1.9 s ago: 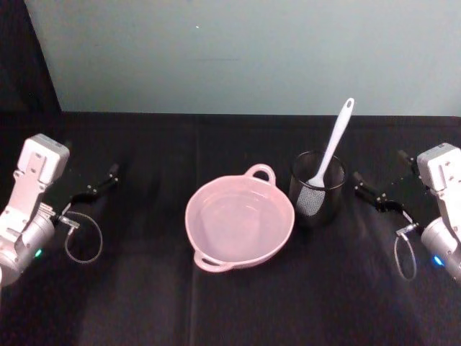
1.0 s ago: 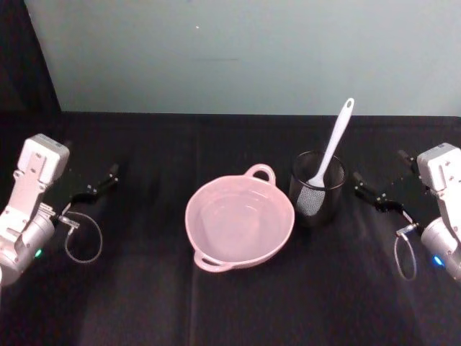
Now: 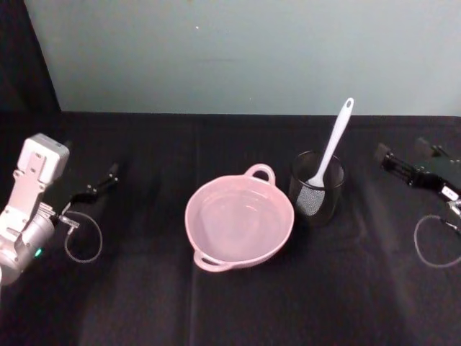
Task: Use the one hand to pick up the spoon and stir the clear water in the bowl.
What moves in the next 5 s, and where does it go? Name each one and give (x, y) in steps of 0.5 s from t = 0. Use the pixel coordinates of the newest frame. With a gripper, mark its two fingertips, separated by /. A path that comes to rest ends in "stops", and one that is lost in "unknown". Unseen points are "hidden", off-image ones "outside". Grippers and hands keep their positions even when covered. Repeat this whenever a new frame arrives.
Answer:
light gray silicone spatula: (326, 159) (326, 159) (326, 159) (326, 159) (326, 159) (326, 159) (325, 159) (331, 144) (332, 104) (296, 106) (254, 149)
robot's right gripper: (378, 151)/(415, 143) (349, 137)/(377, 139) (333, 124)/(359, 125) (323, 125)/(348, 125) (320, 125)/(345, 126) (324, 125)/(341, 125) (332, 125)/(337, 125) (334, 119)/(337, 118) (348, 55)/(353, 53) (288, 81)/(292, 76) (250, 146)/(253, 141)

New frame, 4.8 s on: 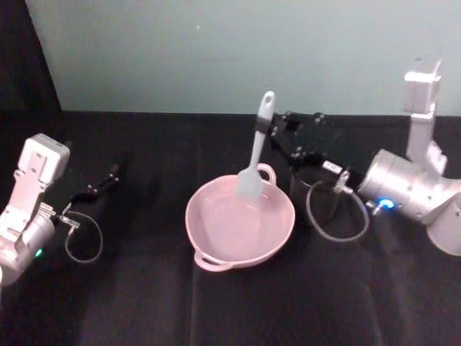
light gray silicone spatula: (257, 147) (249, 153) (242, 158) (235, 176) (230, 201) (232, 172) (246, 174) (229, 182) (237, 162) (253, 181) (246, 172)
robot's right gripper: (257, 124)/(261, 119) (231, 169)/(234, 165) (217, 146)/(221, 142) (249, 145)/(252, 140) (226, 179)/(229, 174) (222, 141)/(226, 137) (251, 147)/(255, 143) (220, 164)/(224, 160) (226, 133)/(230, 129) (250, 154)/(253, 150) (215, 169)/(218, 164)

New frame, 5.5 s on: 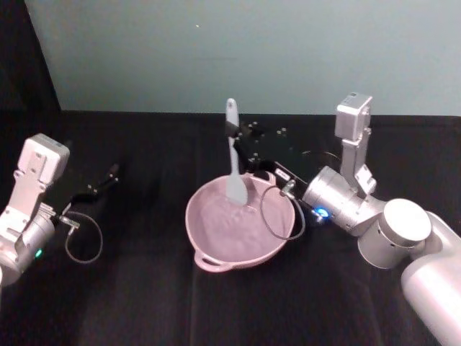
light gray silicone spatula: (235, 154) (229, 165) (223, 176) (236, 165) (246, 154) (244, 153) (241, 152) (240, 153) (239, 154) (238, 154) (254, 175)
robot's right gripper: (227, 127)/(231, 124) (255, 142)/(259, 139) (222, 164)/(226, 160) (230, 130)/(234, 126) (255, 144)/(259, 140) (220, 160)/(224, 156) (238, 126)/(242, 122) (253, 146)/(257, 142) (212, 164)/(215, 160) (236, 127)/(241, 124) (252, 152)/(256, 148)

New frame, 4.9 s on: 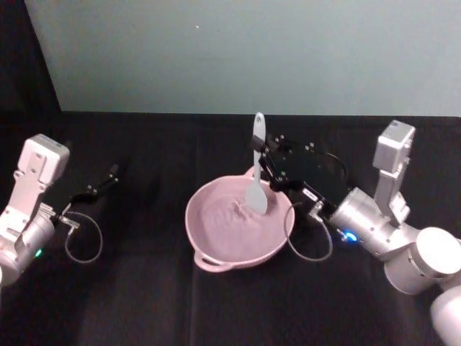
light gray silicone spatula: (257, 165) (250, 189) (253, 186) (257, 183) (240, 193) (227, 178) (231, 169) (234, 180) (242, 165) (302, 111) (331, 103)
robot's right gripper: (253, 140)/(257, 136) (233, 169)/(237, 165) (224, 137)/(228, 133) (258, 131)/(262, 127) (232, 175)/(236, 171) (211, 151)/(214, 148) (240, 133)/(244, 129) (241, 157)/(245, 153) (239, 135)/(242, 132) (318, 62)/(321, 61) (353, 61)/(355, 62)

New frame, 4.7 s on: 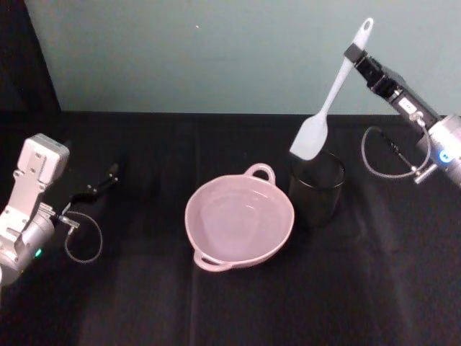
light gray silicone spatula: (333, 92) (329, 113) (324, 135) (319, 151) (318, 156) stops
robot's right gripper: (349, 51)/(351, 52) (346, 75)/(349, 76) (333, 101)/(335, 101) (327, 116)/(330, 116) (326, 119)/(330, 120) (320, 116)/(333, 119) (316, 122)/(345, 118) (342, 130)/(380, 115) (385, 143)/(427, 131) (390, 143)/(433, 132) (390, 143)/(433, 132)

